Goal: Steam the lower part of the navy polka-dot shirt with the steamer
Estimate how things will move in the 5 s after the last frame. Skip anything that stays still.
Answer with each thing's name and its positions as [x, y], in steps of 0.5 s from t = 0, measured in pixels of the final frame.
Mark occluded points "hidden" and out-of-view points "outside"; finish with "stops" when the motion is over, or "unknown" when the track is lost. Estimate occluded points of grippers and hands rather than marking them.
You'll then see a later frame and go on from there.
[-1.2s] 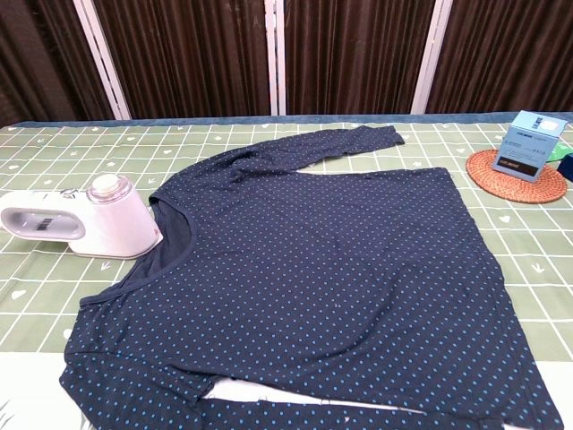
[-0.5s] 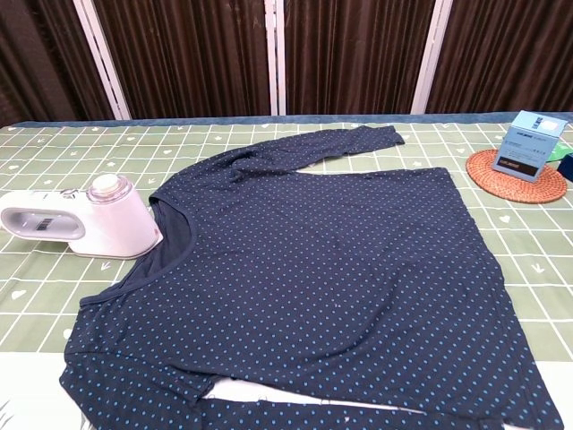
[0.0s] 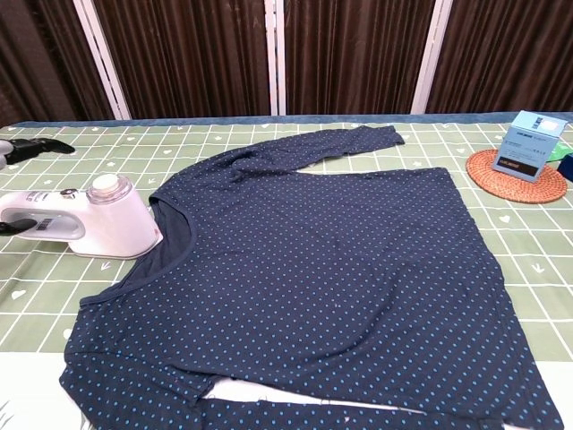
white handheld steamer: [90, 219] [90, 219] [83, 213] [91, 197] [151, 206] [223, 222] [249, 236] [282, 255] [295, 267] [263, 256] [240, 261]
robot's left hand: [62, 187] [94, 190] [84, 208] [75, 191] [137, 167] [212, 202] [237, 218] [273, 232] [290, 241] [251, 228] [225, 238]

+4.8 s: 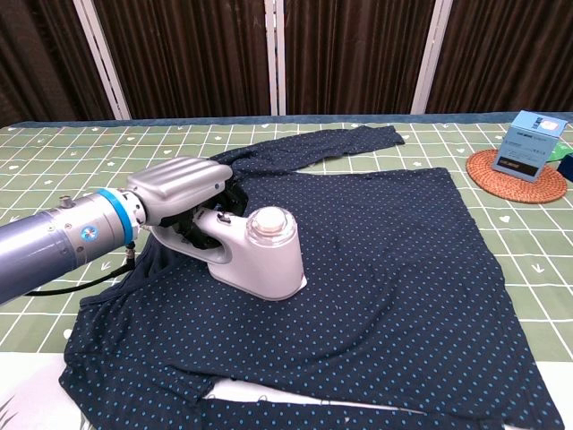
white handheld steamer: [237, 250] [244, 279] [253, 308] [227, 288] [186, 263] [201, 282] [231, 309] [191, 295] [155, 273] [98, 212] [71, 210]
robot's left hand: [227, 229] [229, 255] [236, 278] [211, 265] [172, 241] [186, 259] [213, 278] [177, 269] [144, 250] [93, 193] [92, 191]

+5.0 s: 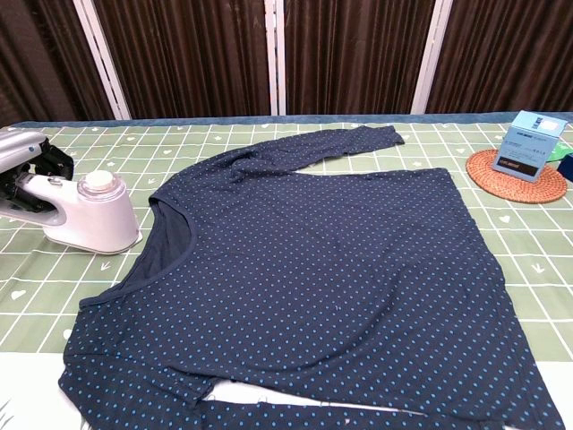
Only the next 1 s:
robot's left hand: [92, 191] [58, 184] outside

